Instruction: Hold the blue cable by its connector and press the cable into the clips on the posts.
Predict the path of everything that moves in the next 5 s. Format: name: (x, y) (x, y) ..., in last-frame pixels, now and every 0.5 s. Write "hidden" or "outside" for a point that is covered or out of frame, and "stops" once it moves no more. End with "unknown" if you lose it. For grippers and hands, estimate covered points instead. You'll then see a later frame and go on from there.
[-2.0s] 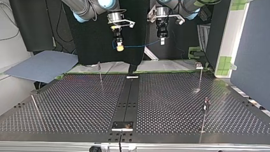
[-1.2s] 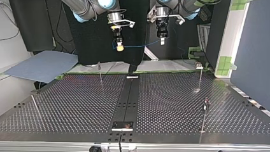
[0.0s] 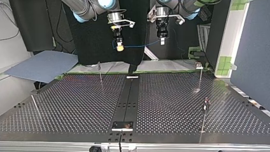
blue cable: (148, 45) (148, 45) (148, 45) (148, 45) (147, 43) (148, 44) (148, 41) (148, 38) (150, 37) (152, 40) (154, 48)
robot's left gripper: (162, 44) (162, 44) (162, 44) (162, 44) (161, 41) (161, 40) (161, 40) (162, 40) (164, 38) (169, 38) (171, 42)
robot's right gripper: (121, 48) (121, 48) (121, 48) (121, 48) (121, 48) (121, 48) (122, 41) (122, 38) (122, 33) (125, 42) (125, 47)

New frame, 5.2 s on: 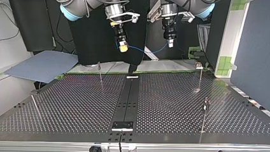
blue cable: (155, 52) (158, 54) (165, 61) (171, 67) (175, 75) (181, 79) (186, 87) (186, 91) (185, 91) (185, 90) (184, 92)
robot's left gripper: (171, 46) (179, 55) (192, 63) (200, 69) (206, 82) (218, 90) (230, 97) (227, 102) (228, 102) (225, 103) (226, 106)
robot's right gripper: (125, 48) (123, 53) (130, 59) (134, 66) (138, 70) (141, 72) (138, 82) (141, 82) (141, 83) (140, 83) (137, 85)

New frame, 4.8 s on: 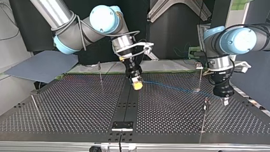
blue cable: (185, 91) (183, 94) (180, 94) (179, 95) (179, 94) (179, 96) (181, 99) (182, 97) (184, 97) stops
robot's left gripper: (226, 104) (227, 108) (225, 109) (224, 112) (223, 112) (224, 112) (229, 115) (231, 117) (231, 118) (228, 116) (223, 111)
robot's right gripper: (139, 84) (133, 88) (127, 91) (126, 93) (127, 95) (126, 99) (126, 105) (129, 105) (132, 106) stops

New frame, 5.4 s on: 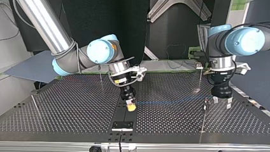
blue cable: (184, 100) (182, 92) (181, 89) (182, 89) (182, 92) (182, 92) (182, 90) (182, 88) (180, 88) (170, 85) (154, 82)
robot's left gripper: (222, 104) (211, 88) (204, 84) (213, 87) (210, 91) (206, 90) (206, 89) (208, 86) (207, 85) (184, 74) (165, 70)

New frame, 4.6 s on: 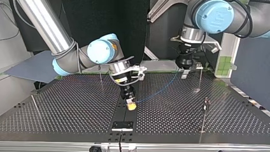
blue cable: (167, 85) (151, 82) (150, 81) (144, 77) (143, 76) (142, 75) stops
robot's left gripper: (181, 73) (160, 68) (167, 73) (170, 75) (170, 76) (167, 77) (161, 74) (155, 76) (150, 74) (146, 75) (143, 78)
robot's right gripper: (133, 104) (133, 104) (132, 99) (127, 93) (126, 89) (127, 86) stops

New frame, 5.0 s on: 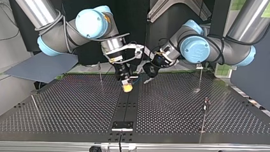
blue cable: (141, 75) (142, 76) (142, 77) (144, 78) (146, 80) (150, 83) (156, 84) (162, 83) (168, 84) (177, 84) (186, 87)
robot's left gripper: (143, 78) (142, 84) (141, 81) (142, 81) (145, 83) (157, 88) (167, 87) (177, 87) (188, 84) (202, 83) (214, 86)
robot's right gripper: (128, 86) (129, 86) (129, 86) (130, 85) (130, 85) (130, 85) (131, 84) (135, 83) (138, 84) (144, 86) (152, 87)

